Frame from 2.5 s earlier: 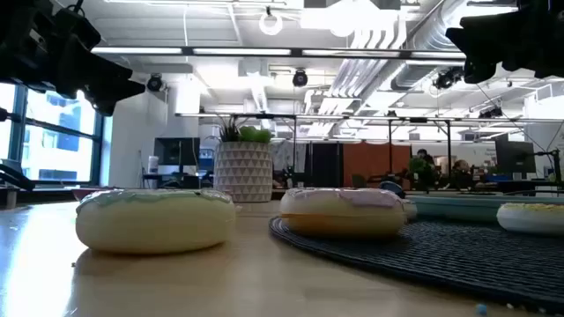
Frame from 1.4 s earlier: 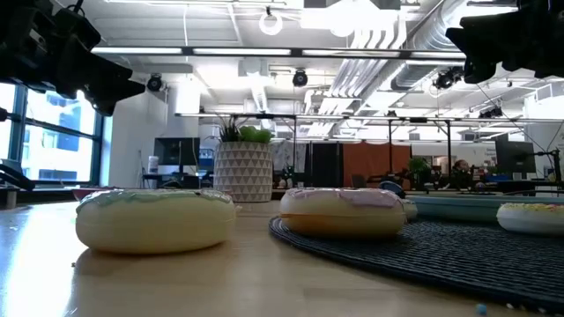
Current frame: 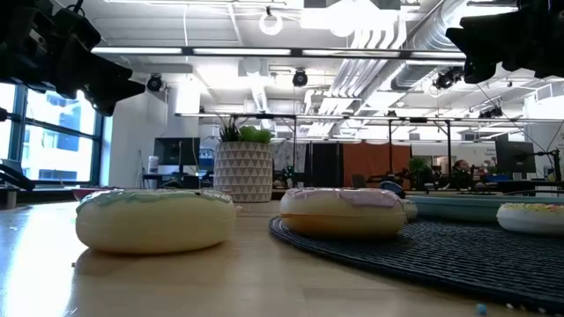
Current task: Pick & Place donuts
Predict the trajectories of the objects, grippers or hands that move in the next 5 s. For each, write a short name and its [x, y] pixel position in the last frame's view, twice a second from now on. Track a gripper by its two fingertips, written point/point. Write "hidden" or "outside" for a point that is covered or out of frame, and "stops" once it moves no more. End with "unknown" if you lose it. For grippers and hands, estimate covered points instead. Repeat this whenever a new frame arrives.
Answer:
small pink donut: hidden hidden hidden hidden hidden hidden [1, 217] [26, 206] [129, 165] hidden hidden
robot's left gripper: [143, 89]/[132, 76] [142, 89]/[131, 75] [144, 78]/[133, 62] [137, 53]/[123, 32] [64, 69]/[12, 32] [8, 181]/outside outside [5, 205]/[1, 204] [152, 156]/[151, 156] [163, 191]/[163, 191] [174, 171]/[174, 172]
robot's right gripper: [460, 23]/[448, 32] [460, 23]/[448, 32] [460, 22]/[448, 32] [457, 21]/[447, 31] [446, 34]/[439, 42] [447, 29]/[440, 37] [446, 29]/[440, 37] [447, 27]/[440, 35] [449, 18]/[442, 27] [428, 45]/[425, 51] [373, 71]/[371, 77]

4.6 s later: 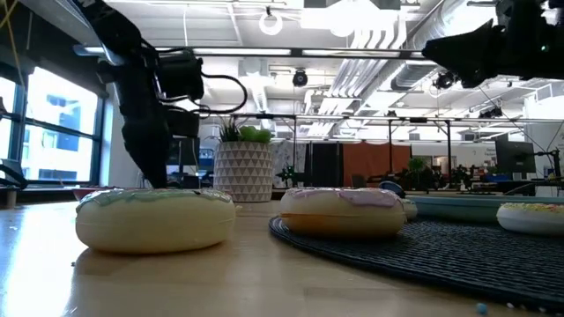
small pink donut: hidden hidden hidden hidden [289, 193] [288, 196] [286, 201] [277, 202] [261, 178] [233, 149] [192, 167]
robot's left gripper: [165, 195]/[164, 194] [184, 163]/[184, 164] [196, 113]/[198, 112] [177, 75]/[178, 73] [174, 77]/[176, 75] [172, 77]/[174, 75] [172, 77]/[173, 75] [172, 77]/[173, 75] [172, 77]/[174, 75] [177, 74]/[179, 71] [176, 75]/[178, 72]
robot's right gripper: [423, 47]/[421, 53] [356, 86]/[355, 92] [319, 160]/[316, 165] [321, 213]/[319, 211] [304, 199]/[303, 198] [236, 144]/[236, 144] [289, 182]/[287, 178] [282, 207]/[281, 204] [275, 209]/[275, 207] [224, 109]/[224, 110] [180, 158]/[180, 159]

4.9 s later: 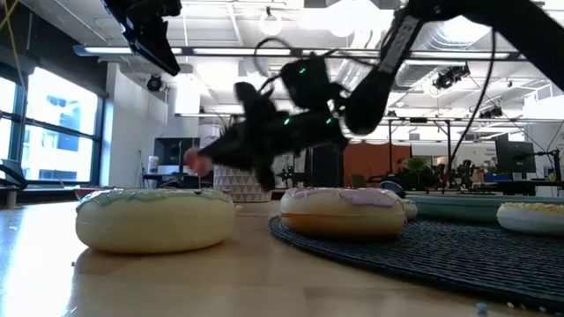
small pink donut: [197, 162] [171, 189] [173, 191] [173, 191] [173, 191] [173, 191] hidden [173, 191] stops
robot's left gripper: [176, 74]/[178, 72] [171, 78]/[172, 75] [171, 78]/[172, 75] [174, 64]/[169, 54] [219, 70]/[206, 58] [219, 185]/[208, 179] [208, 220]/[202, 218] [209, 145]/[209, 144] [205, 182]/[205, 182] [204, 186]/[206, 187] [191, 142]/[192, 141]
robot's right gripper: [194, 153]/[194, 155] [177, 186]/[182, 191] [204, 170]/[210, 173] [265, 107]/[265, 109] [385, 112]/[377, 119] [399, 186]/[385, 187] [395, 184]/[380, 185] [396, 185]/[379, 185] [389, 183]/[373, 182] [381, 183]/[367, 184] [392, 215]/[376, 213]

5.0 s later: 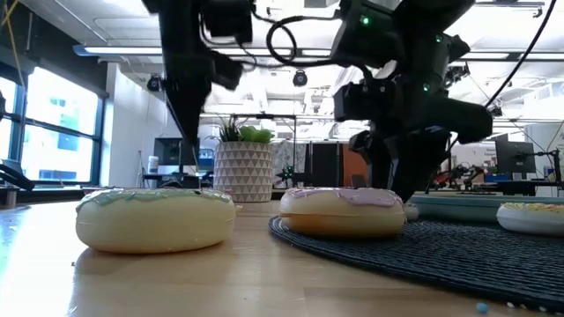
small green donut: [396, 211] [366, 190] [233, 90] [173, 166] [179, 188] [183, 171] [185, 176] [184, 176] [183, 175] hidden hidden
pink plate: [147, 196] [147, 196] [147, 196] [147, 196] [170, 197] stops
robot's left gripper: [191, 142]/[192, 141] [175, 48]/[176, 42] [167, 39]/[169, 33] [168, 40]/[170, 34] [168, 40]/[169, 34] [168, 41]/[169, 34] [168, 41]/[169, 34] [166, 112]/[168, 107] [184, 160]/[189, 154] [174, 180]/[179, 175] [177, 152]/[181, 148]
robot's right gripper: [392, 215]/[376, 213] [373, 214]/[372, 214] [227, 92]/[227, 93] [165, 166]/[166, 166] [173, 195]/[175, 194] [176, 174]/[183, 171] [184, 184]/[191, 180] [185, 183]/[193, 179] [176, 171]/[184, 168] [184, 182]/[192, 178] [275, 84]/[271, 87]

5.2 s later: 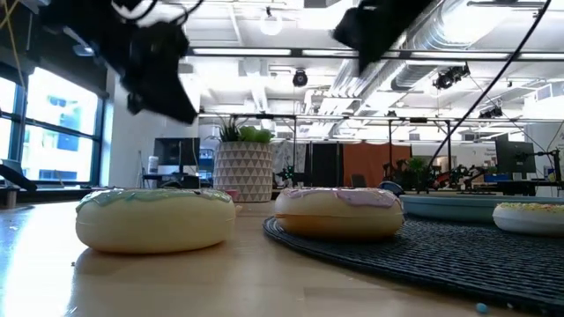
small yellow sprinkled donut: [533, 218] [533, 218] [538, 221] [499, 163] [322, 153] [194, 163] [195, 186] [193, 187] stops
large lilac-iced donut: [339, 214] [339, 214] [343, 214] [338, 215] [337, 215] [337, 215] [337, 215] [334, 215] [331, 215] [328, 215] [340, 182]
black round placemat: [463, 245] [463, 245] [465, 245] [462, 246] [461, 247] [461, 247] [461, 247] [459, 247] [456, 247] [454, 247] [446, 247]
robot's left gripper: [194, 120]/[198, 114] [206, 94]/[209, 86] [206, 94]/[210, 86] [206, 94]/[210, 87] [185, 41]/[187, 32] [152, 56]/[154, 49] [151, 59]/[153, 52] [151, 60]/[153, 51] [154, 67]/[157, 59] [157, 76]/[160, 69] [157, 77]/[160, 69]
robot's right gripper: [376, 63]/[359, 77] outside/[512, 195] outside/[524, 226] [526, 169]/[521, 170] [224, 81]/[224, 81] [190, 176]/[190, 176] [198, 182]/[203, 181] [203, 140]/[210, 141] [314, 144]/[302, 155] [330, 201]/[319, 206] [314, 189]/[314, 190]

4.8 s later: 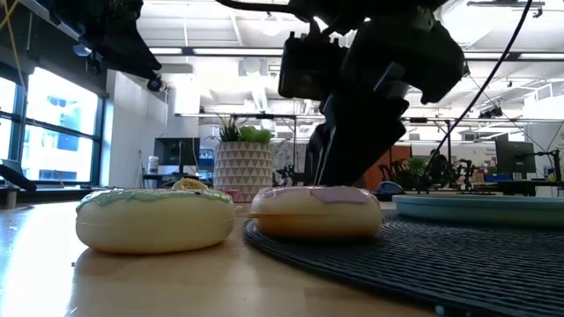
large lilac-iced donut: [316, 213] [375, 136] [450, 187] [447, 194] stops
large white donut: hidden hidden hidden hidden hidden hidden hidden hidden hidden [538, 154] [532, 188]
robot's left gripper: [157, 76]/[160, 69] [157, 76]/[161, 68] [157, 76]/[161, 69] [158, 76]/[162, 68] [161, 72]/[165, 64] [163, 70]/[166, 62] [186, 64]/[185, 51] [225, 88]/[221, 73] [232, 76]/[229, 61] [236, 71]/[233, 55] [236, 71]/[233, 55]
robot's right gripper: [319, 204]/[314, 209] [375, 123]/[375, 123] [452, 179]/[452, 179] [446, 180]/[446, 183] [478, 153]/[472, 162] outside outside outside outside [518, 154]/[518, 155] [543, 202]/[543, 202]

